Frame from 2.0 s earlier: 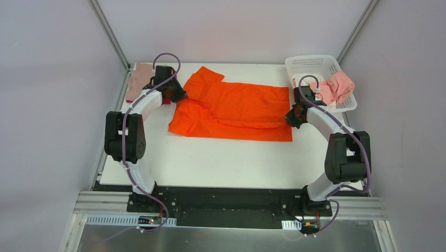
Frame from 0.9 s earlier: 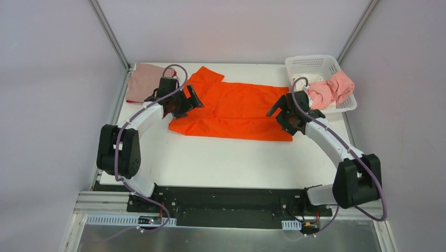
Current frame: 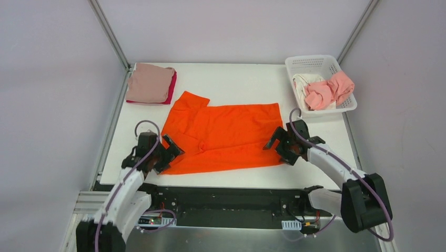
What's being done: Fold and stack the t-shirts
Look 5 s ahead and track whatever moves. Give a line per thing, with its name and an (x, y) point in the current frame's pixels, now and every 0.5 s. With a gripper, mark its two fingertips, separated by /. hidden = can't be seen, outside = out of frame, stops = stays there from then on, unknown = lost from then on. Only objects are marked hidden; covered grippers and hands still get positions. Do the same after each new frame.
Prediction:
orange t-shirt: (221, 136) (220, 141) (220, 141) (220, 141) (220, 141) (220, 141) (220, 141) (220, 141) (220, 141) (224, 145) (228, 149)
robot's left gripper: (169, 165)/(183, 152) (161, 143)/(176, 129) (177, 90)/(194, 83) (182, 93)/(193, 92) (185, 97)/(189, 96) (187, 97)/(188, 97) (188, 96)/(188, 96) (187, 95)/(187, 95) (185, 100)/(186, 99) (182, 115)/(183, 115) (179, 135)/(179, 135)
robot's right gripper: (264, 148)/(280, 159) (269, 133)/(285, 144) (271, 110)/(288, 121) (271, 111)/(288, 120) (271, 112)/(288, 121) (272, 104)/(289, 114) (274, 103)/(284, 108) (277, 107)/(281, 109) (278, 108)/(278, 108) stops

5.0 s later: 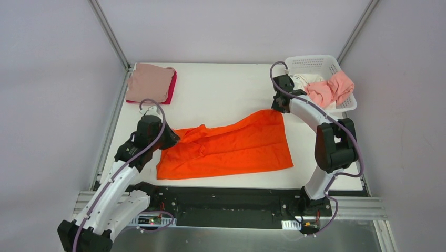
orange t-shirt: (229, 149) (227, 151) (226, 153) (225, 153) (225, 153) (226, 149) (227, 141) (229, 135) (231, 129) stops
robot's left gripper: (178, 137)/(179, 137) (181, 157)/(181, 157) (182, 167)/(184, 166) (177, 168)/(192, 159) (178, 156)/(195, 146) (172, 147)/(187, 135) (189, 107)/(202, 96) (230, 82)/(240, 72) (233, 82)/(244, 72) (214, 74)/(231, 68) (191, 150)/(209, 144)
robot's right gripper: (280, 109)/(280, 109) (279, 114)/(279, 114) (280, 118)/(280, 118) (283, 116)/(301, 124) (254, 123)/(272, 128) (253, 131)/(270, 137) (257, 141)/(274, 149) (225, 174)/(242, 176) (219, 163)/(236, 162) (230, 167)/(244, 166) (233, 173)/(241, 172)

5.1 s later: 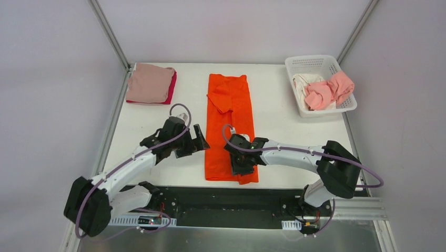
orange t-shirt: (231, 129) (231, 129) (231, 129) (230, 128) (230, 128) (231, 128) (231, 128) (231, 128) (231, 129) (230, 124) (230, 113)
robot's left gripper: (192, 152)/(209, 146) (200, 166)/(213, 162) (206, 169)/(212, 167) (208, 169)/(210, 168) (208, 169)/(210, 168) (204, 171)/(211, 168) (203, 175)/(212, 173) (211, 174)/(213, 173) (213, 180)/(213, 180) (215, 151)/(215, 151) (213, 125)/(213, 125)
robot's right gripper: (234, 175)/(241, 174) (236, 178)/(241, 178) (240, 179)/(240, 179) (235, 175)/(235, 175) (231, 175)/(231, 175) (218, 173)/(235, 172) (249, 170)/(267, 175) (251, 174)/(257, 177) (250, 182)/(250, 182) (247, 157)/(247, 157) (248, 127)/(248, 127)

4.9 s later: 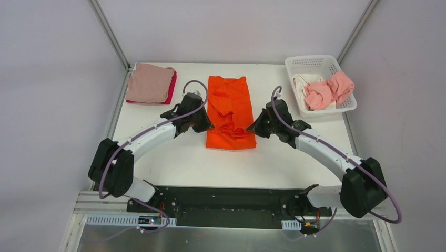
orange t-shirt: (230, 113) (230, 111) (229, 110) (229, 110) (229, 110) (229, 110) (229, 110) (227, 124) (226, 138) (226, 136) (226, 132)
robot's left gripper: (213, 126)/(214, 126) (213, 115)/(214, 115) (211, 115)/(211, 115) (203, 118)/(218, 110) (194, 128)/(210, 120) (200, 140)/(209, 135) (206, 139)/(207, 138) (207, 148)/(207, 148) (203, 148)/(203, 148) (203, 132)/(204, 132) (201, 119)/(202, 119)
robot's right gripper: (248, 129)/(248, 129) (246, 116)/(246, 116) (247, 114)/(247, 114) (241, 105)/(251, 114) (247, 119)/(261, 130) (248, 135)/(259, 144) (249, 139)/(253, 142) (249, 147)/(249, 147) (253, 156)/(253, 156) (252, 135)/(252, 135) (252, 122)/(252, 122)

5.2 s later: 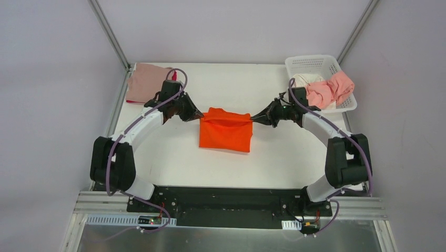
robot's left gripper: (202, 115)/(203, 115) (206, 112)/(206, 112) (200, 112)/(210, 104) (196, 100)/(211, 90) (212, 110)/(226, 103) (211, 108)/(226, 102) (214, 106)/(230, 104) (213, 136)/(228, 132) (208, 133)/(224, 130) (192, 125)/(208, 118) (203, 122)/(214, 117)
robot's right gripper: (251, 119)/(251, 119) (250, 113)/(250, 113) (247, 102)/(250, 110) (246, 101)/(256, 114) (230, 119)/(241, 128) (230, 121)/(241, 129) (232, 97)/(242, 108) (233, 97)/(242, 109) (234, 94)/(244, 105) (241, 114)/(253, 123) (251, 121)/(265, 130)

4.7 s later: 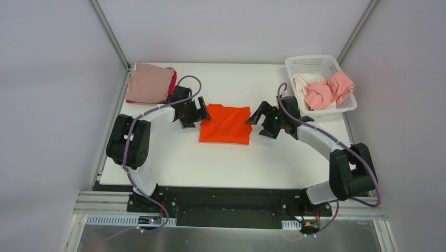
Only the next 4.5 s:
orange t-shirt: (226, 125) (221, 121) (215, 117) (203, 108) (183, 92) (171, 83) (167, 78) (161, 76) (159, 79) (157, 80)
robot's left gripper: (196, 125)/(211, 119) (208, 122)/(216, 120) (213, 118)/(213, 118) (183, 89)/(183, 89) (159, 70)/(160, 71) (160, 61)/(161, 61) (153, 52)/(154, 52) (146, 60)/(147, 60) (140, 65)/(141, 65) (125, 66)/(145, 68)
robot's right gripper: (246, 122)/(259, 132) (252, 122)/(266, 131) (257, 124)/(272, 133) (264, 125)/(280, 133) (268, 124)/(285, 131) (269, 124)/(287, 131) stops

